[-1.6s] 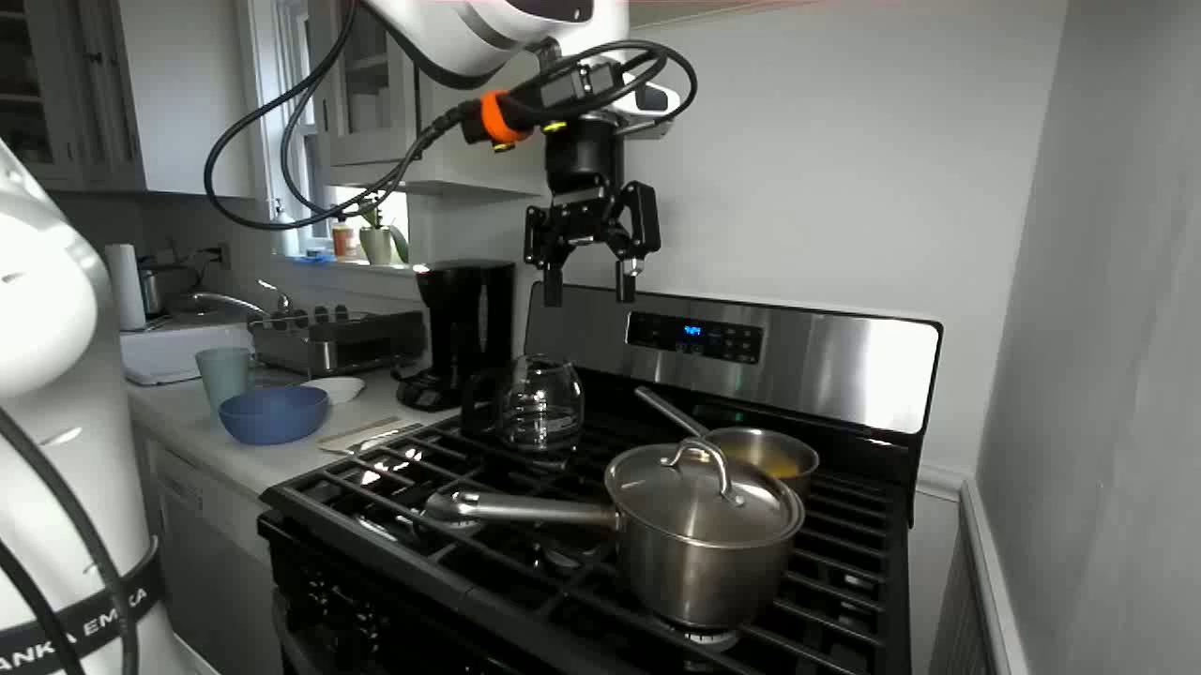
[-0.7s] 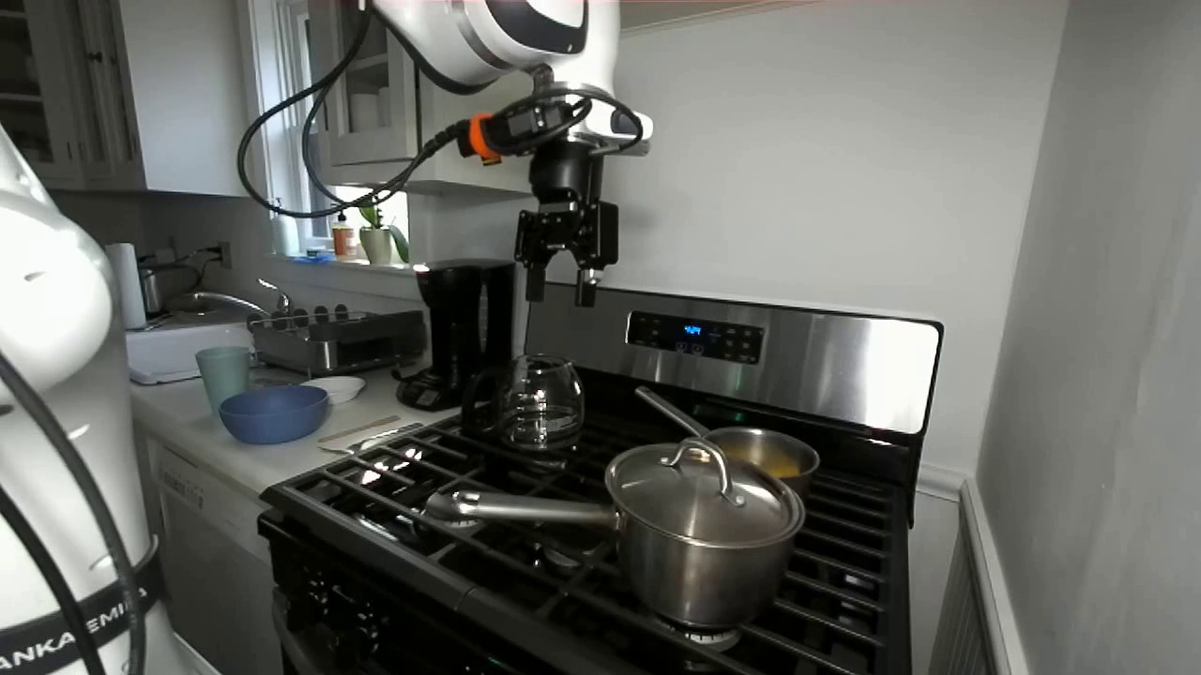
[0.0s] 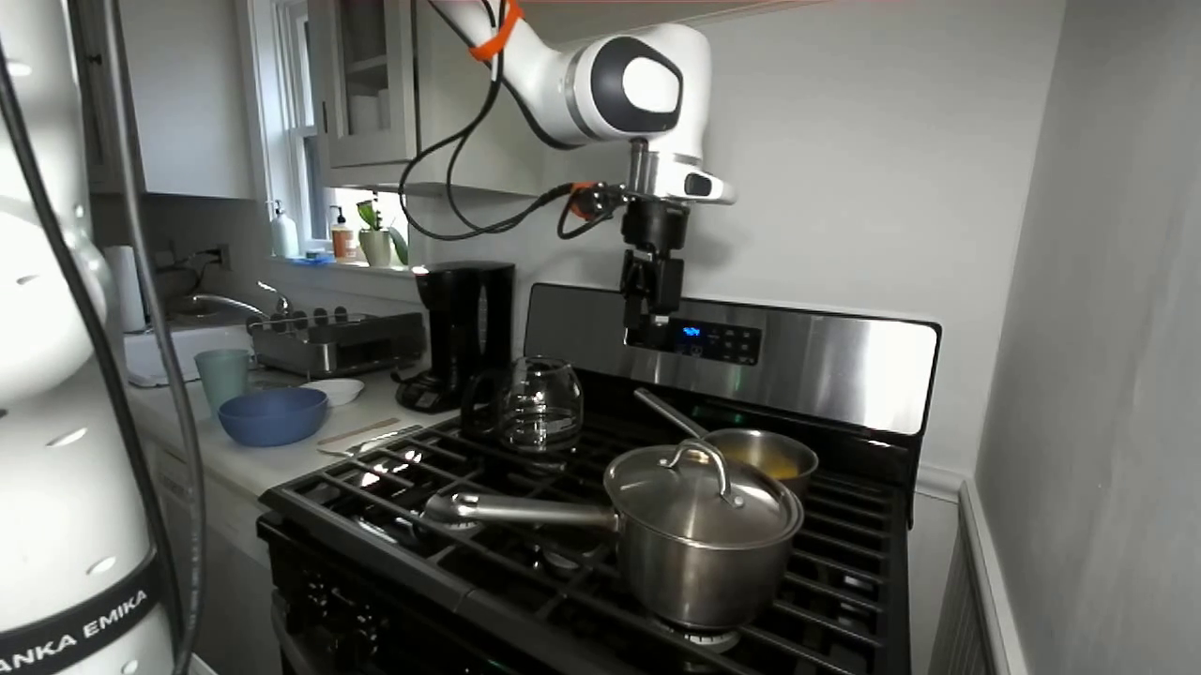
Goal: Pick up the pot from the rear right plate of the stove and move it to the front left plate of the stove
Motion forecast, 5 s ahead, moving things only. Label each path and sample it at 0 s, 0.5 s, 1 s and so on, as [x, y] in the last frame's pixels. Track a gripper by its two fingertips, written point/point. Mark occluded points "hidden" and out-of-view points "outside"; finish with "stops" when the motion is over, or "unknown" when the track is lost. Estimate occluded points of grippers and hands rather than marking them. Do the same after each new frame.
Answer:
small steel saucepan: [754, 469] [754, 469] [754, 469] [754, 469] [754, 469] [754, 469] [754, 469] [754, 469] [754, 469] [748, 462] [734, 446]
gripper: [653, 341]/[631, 327] [722, 372]/[707, 351] [732, 384]/[718, 364] [711, 411]/[695, 389] [719, 422]/[703, 402] [731, 427]/[718, 411] [732, 431]/[725, 423] [735, 436]/[726, 425] [732, 435]/[730, 433] [733, 429]/[731, 426] [722, 405]/[720, 403]

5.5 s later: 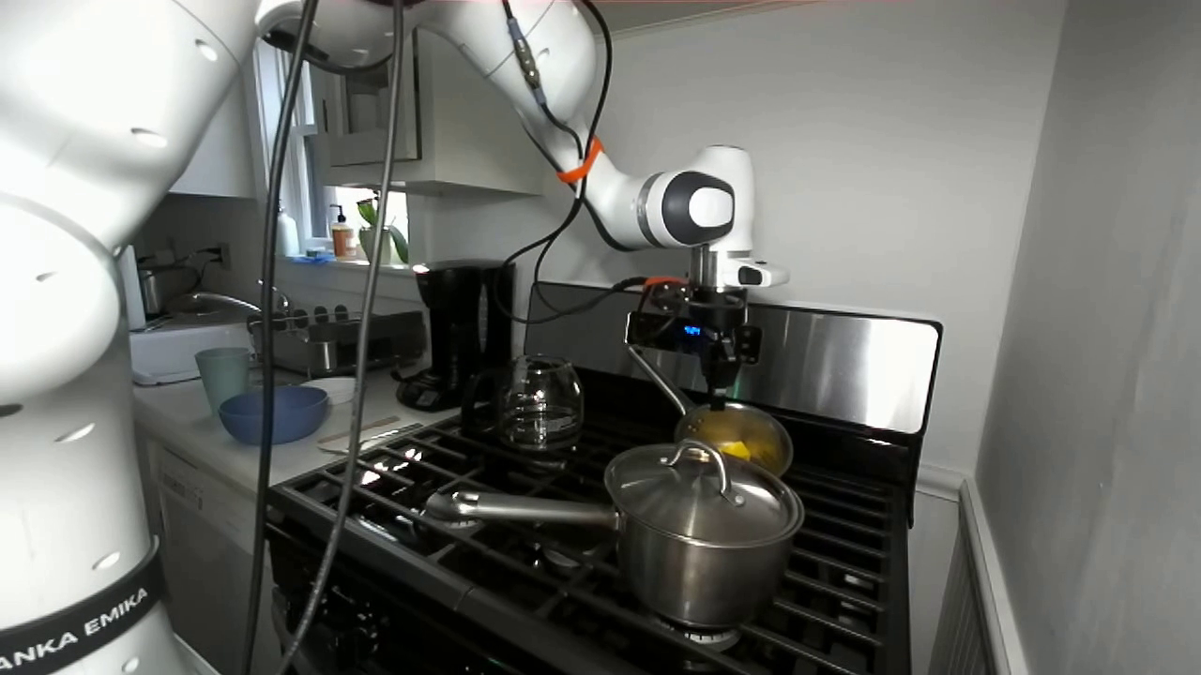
small steel saucepan: [728, 448] [727, 458] [726, 460] [726, 461] [726, 461] [726, 461] [723, 453] [711, 428] [698, 412] [672, 393] [647, 384]
steel pot lid: [704, 491] [704, 491] [704, 491] [704, 491] [704, 491] [704, 491] [704, 491] [704, 491] [702, 488] [693, 477] [687, 472]
gripper: [717, 409]/[716, 407] [714, 414]/[712, 412] [713, 425]/[709, 420] [715, 429]/[707, 418] [712, 430]/[702, 416] [712, 439]/[707, 431] [714, 431]/[712, 429] [703, 399]/[702, 397] [689, 387]/[688, 386] [658, 357]/[656, 356] [626, 356]/[624, 355]

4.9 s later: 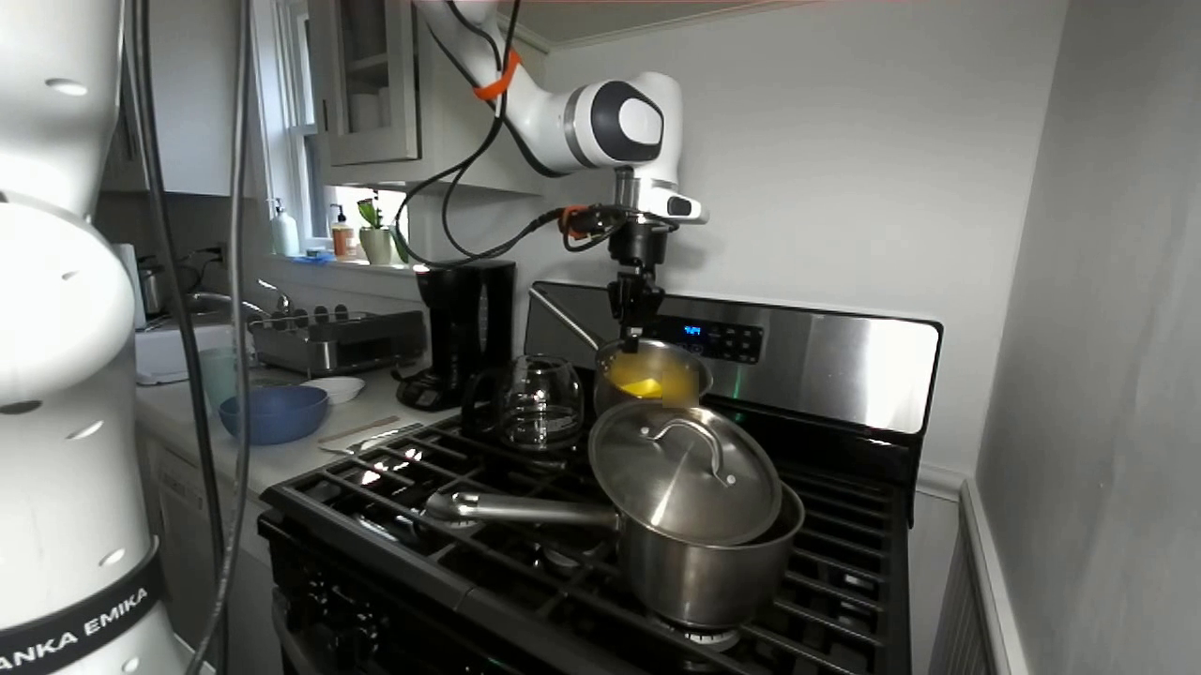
small steel saucepan: [647, 383] [644, 389] [642, 397] [637, 399] [630, 399] [624, 397] [635, 359] [615, 344] [547, 349] [513, 359] [445, 380]
gripper: [631, 352]/[629, 351] [626, 360]/[624, 359] [628, 365]/[626, 364] [619, 378]/[617, 376] [620, 382]/[617, 381] [609, 362]/[607, 360] [611, 318]/[609, 316] [598, 311]/[595, 311] [503, 316]/[499, 317] [492, 319]/[489, 320] [413, 348]/[410, 349]

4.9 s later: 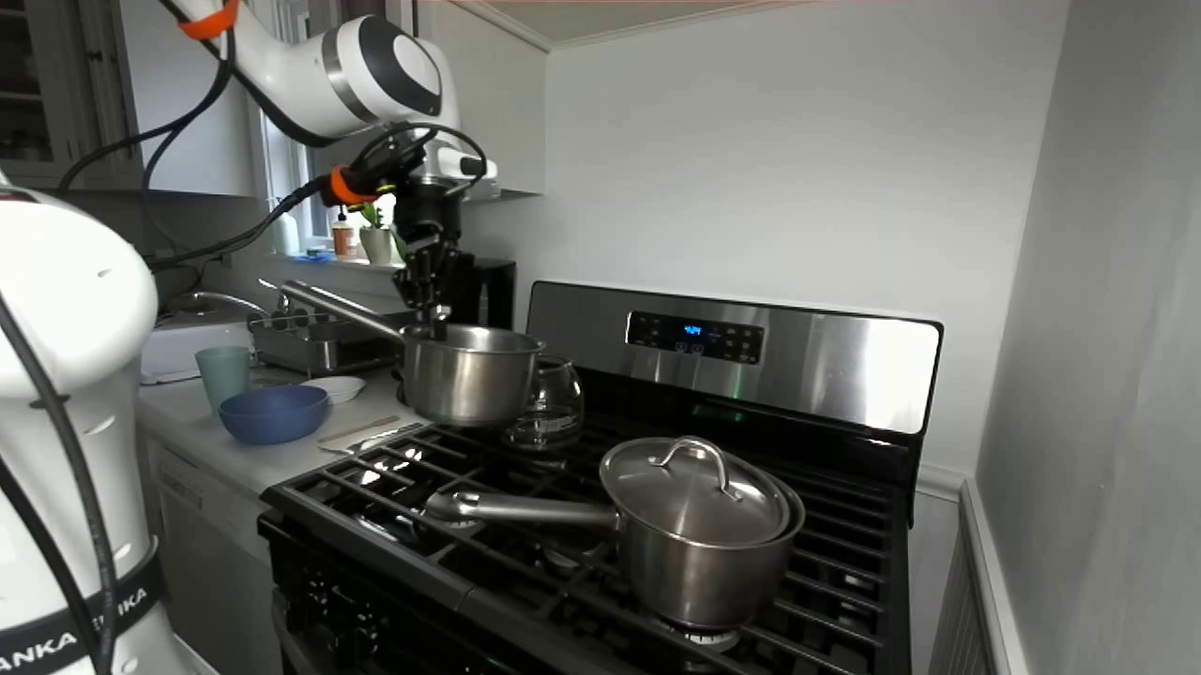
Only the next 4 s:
small steel saucepan: [462, 371] [404, 406] [411, 439] [425, 442] [433, 446] [444, 452] stops
gripper: [443, 338]/[439, 339] [384, 373]/[381, 373] [389, 407]/[387, 407] [405, 413]/[403, 413] [414, 418]/[412, 418] [426, 421]/[424, 421] [434, 427]/[431, 428] [435, 414]/[414, 416] [427, 341]/[379, 345]

